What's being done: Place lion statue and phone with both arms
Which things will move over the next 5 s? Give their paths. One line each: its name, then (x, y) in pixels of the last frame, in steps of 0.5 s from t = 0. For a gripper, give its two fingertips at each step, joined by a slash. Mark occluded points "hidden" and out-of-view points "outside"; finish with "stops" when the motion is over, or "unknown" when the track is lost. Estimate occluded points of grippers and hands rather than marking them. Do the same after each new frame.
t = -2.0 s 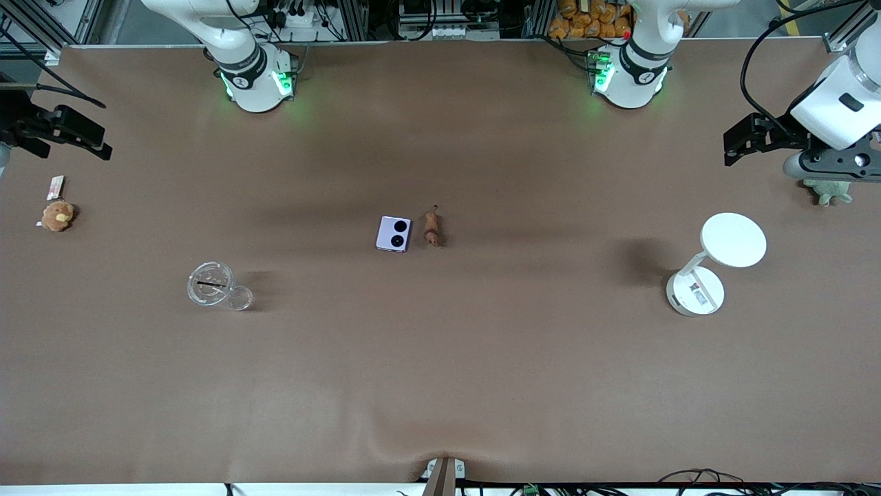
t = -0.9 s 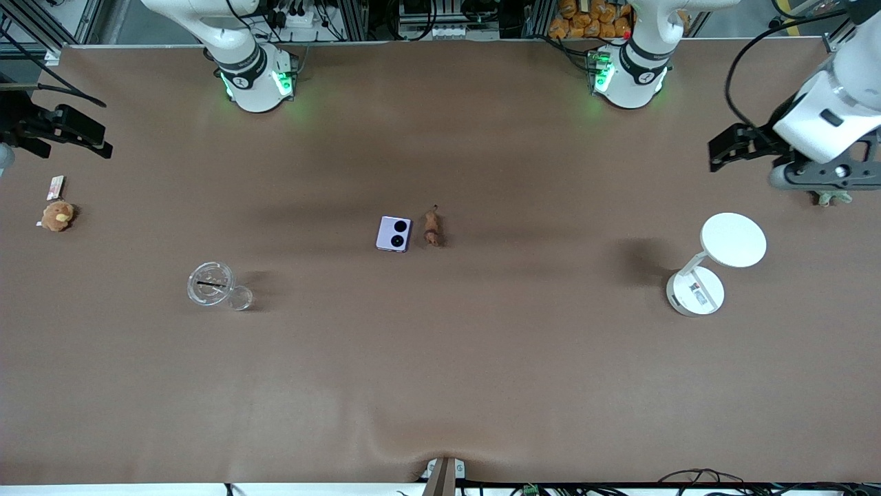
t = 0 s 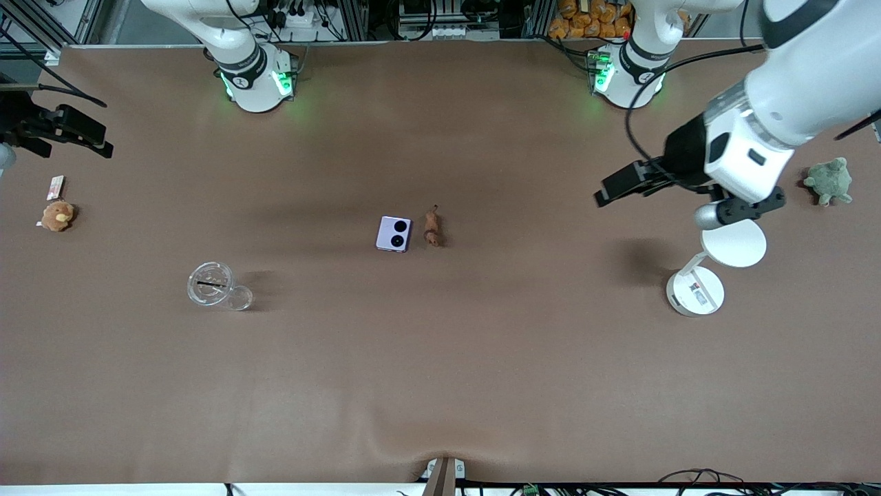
brown lion statue: (432, 227) (432, 227) (432, 227) hidden (432, 227) hidden hidden hidden (633, 300) (643, 306) (652, 318)
robot's left gripper: (599, 202)/(641, 192) (524, 223)/(564, 209) (460, 240)/(503, 232) (423, 224)/(463, 221) (409, 219)/(445, 217) (420, 228)/(443, 227) (426, 235)/(439, 234) (491, 280)/(505, 275) (600, 313)/(616, 309) (647, 316)/(663, 316) (647, 332)/(662, 332)
robot's right gripper: (52, 152)/(109, 152) (52, 152)/(109, 152) (52, 152)/(109, 152) (52, 152)/(109, 152) (52, 151)/(109, 152) (51, 151)/(108, 152) (58, 159)/(113, 159) (102, 185)/(152, 185) (209, 212)/(253, 213) (312, 237)/(351, 239) (358, 236)/(393, 239)

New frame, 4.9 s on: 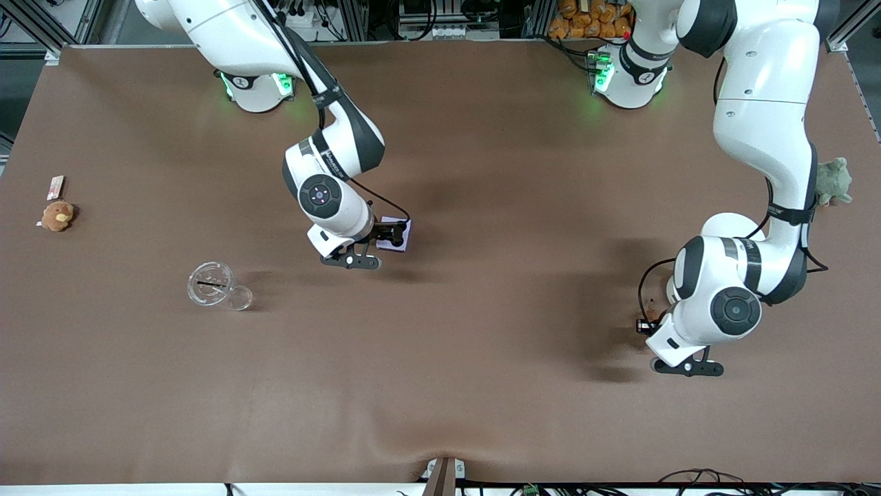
lavender folded phone: (394, 234) (394, 234) (394, 234) (394, 234) (392, 235) (360, 256) (304, 280) (301, 281) stops
robot's left gripper: (648, 331)/(664, 332) (638, 334)/(674, 335) (656, 334)/(701, 335) (661, 306)/(710, 307) (666, 257)/(715, 257) (718, 217)/(776, 215) (718, 179)/(778, 180) (710, 189)/(769, 190) stops
robot's right gripper: (357, 235)/(392, 238) (363, 235)/(397, 238) (370, 235)/(404, 240) (377, 233)/(410, 237) (377, 234)/(405, 238) (345, 255)/(375, 260) (286, 281)/(315, 285) (282, 280)/(311, 284) (278, 283)/(309, 287) (263, 297)/(299, 301) (215, 303)/(260, 308)

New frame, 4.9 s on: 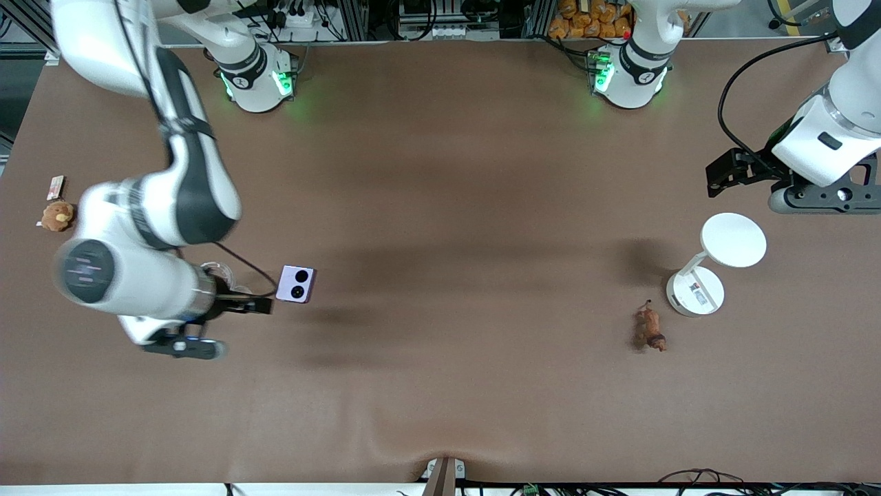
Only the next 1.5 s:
robot's right gripper: (224, 304)/(267, 309) (121, 268)/(172, 277) (54, 172)/(108, 183) (50, 132)/(100, 143)

